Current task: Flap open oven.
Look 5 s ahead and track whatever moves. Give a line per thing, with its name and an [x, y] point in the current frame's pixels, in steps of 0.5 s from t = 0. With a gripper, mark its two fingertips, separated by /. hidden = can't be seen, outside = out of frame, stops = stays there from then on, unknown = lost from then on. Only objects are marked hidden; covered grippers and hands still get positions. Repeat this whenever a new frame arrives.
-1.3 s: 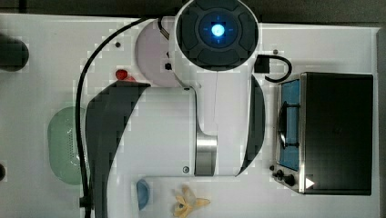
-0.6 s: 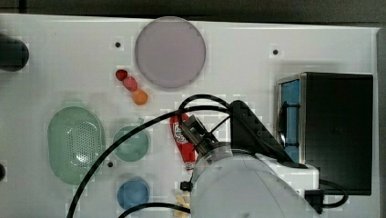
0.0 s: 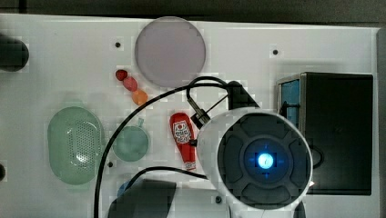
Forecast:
blue oven door with black handle: [289, 125] [289, 125] [289, 125] [289, 125] [289, 125] [289, 125] [289, 125] [282, 124] [269, 124] [259, 123] [256, 123]
gripper: [219, 145]/[211, 135] [246, 141]/[234, 134] [290, 134]/[278, 130] [309, 129]/[298, 127] [303, 132]/[292, 131] [301, 131]/[290, 130] [301, 129]/[291, 129] [291, 126]/[282, 127] [263, 121]/[255, 121] [238, 125]/[231, 126] [235, 126]/[227, 127]

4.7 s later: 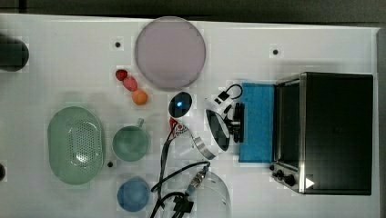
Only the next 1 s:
gripper: [236, 130]/[229, 130] [234, 124]/[226, 124] [225, 116]/[216, 114]

